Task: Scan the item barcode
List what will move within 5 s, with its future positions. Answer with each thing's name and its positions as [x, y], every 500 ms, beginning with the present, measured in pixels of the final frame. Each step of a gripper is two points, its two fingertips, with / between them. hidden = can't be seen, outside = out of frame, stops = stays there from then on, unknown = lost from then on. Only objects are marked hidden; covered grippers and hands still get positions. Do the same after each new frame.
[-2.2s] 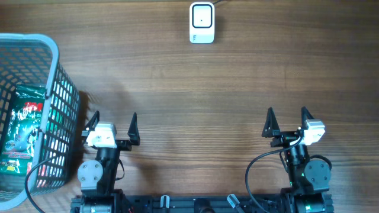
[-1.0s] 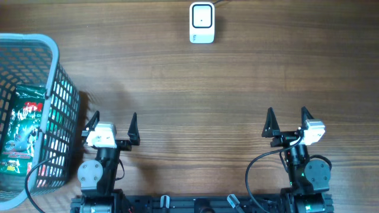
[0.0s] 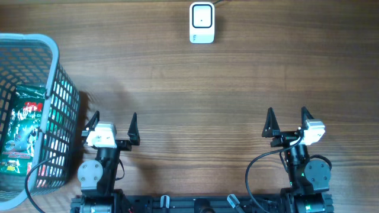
robot's left gripper: [99, 112]/[132, 114] [99, 112]/[132, 114] [103, 111]/[136, 116] [79, 83]/[118, 84] outside/[3, 56] [37, 122]/[50, 94] [51, 132]/[65, 106] [59, 133]/[67, 118] [14, 105]/[22, 83] [148, 78]/[169, 71] [200, 96]/[210, 110]

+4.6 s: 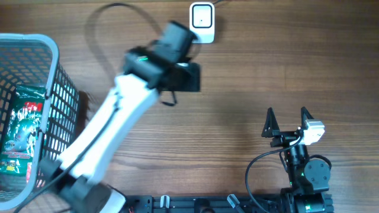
green-lidded jar: hidden hidden [211, 111] [211, 111] [211, 111] [201, 100] [194, 93] stops
robot's left gripper: [172, 79]/[193, 79] [201, 96]/[211, 110] [194, 79]/[225, 79] [200, 113]/[219, 91] [208, 121]/[221, 107] [193, 99]/[208, 98] [181, 80]/[211, 91] outside/[11, 65] [44, 120]/[46, 91] [57, 122]/[60, 95] [67, 104]/[67, 104]

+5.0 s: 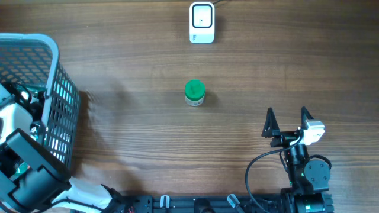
teal wipes pack: [56, 101] [23, 66] [174, 104] [195, 110] [216, 117] [225, 120] stops
small red and white pack: hidden [37, 170] [37, 170] hidden hidden hidden hidden hidden hidden hidden [150, 115]
robot's left gripper: [67, 104]/[67, 104] [34, 84]/[34, 84] [162, 111]/[162, 111] [212, 126]/[213, 126] [167, 87]/[201, 87] [3, 132]/[2, 93] [33, 164]/[33, 139] [39, 171]/[38, 151] [24, 149]/[24, 149] [6, 102]/[6, 102] [156, 111]/[156, 111]

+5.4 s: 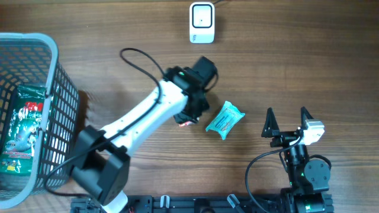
small red and white pack: [186, 118] [182, 123] [179, 127] stops
green 3M gloves packet: [24, 130] hidden hidden [24, 130] [24, 130] [26, 130] [29, 130] [23, 115] [35, 78] [108, 66] [213, 89]
robot's left gripper: [191, 115]/[192, 115] [183, 129]/[186, 128] [97, 87]/[132, 63] outside [36, 137]/[13, 115] [45, 137]/[25, 117] [56, 144]/[37, 124] [38, 132]/[38, 132] [3, 73]/[3, 73] [119, 59]/[119, 58] [240, 88]/[240, 88]

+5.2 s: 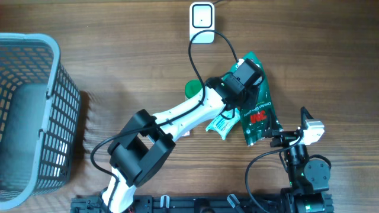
green 3M gloves packet: [255, 98] [259, 109] stops
robot's left gripper: [249, 95]/[251, 95] [244, 89]/[251, 91] outside/[24, 52] [48, 126]/[48, 124] [63, 143]/[63, 143] [61, 152]/[61, 152] [63, 154]/[63, 153] [25, 145]/[25, 144] [66, 141]/[67, 140] [67, 145]/[68, 142] [60, 149]/[60, 148]

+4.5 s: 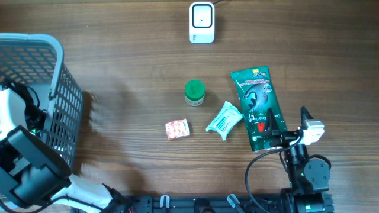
robot's left gripper: [67, 145]/[68, 142] [60, 149]/[60, 148] [32, 117]/[35, 97] [15, 112]/[17, 79] [1, 131]/[23, 104] outside outside/[23, 108] [25, 144]/[56, 131] [32, 151]/[58, 134] [40, 145]/[49, 138] outside

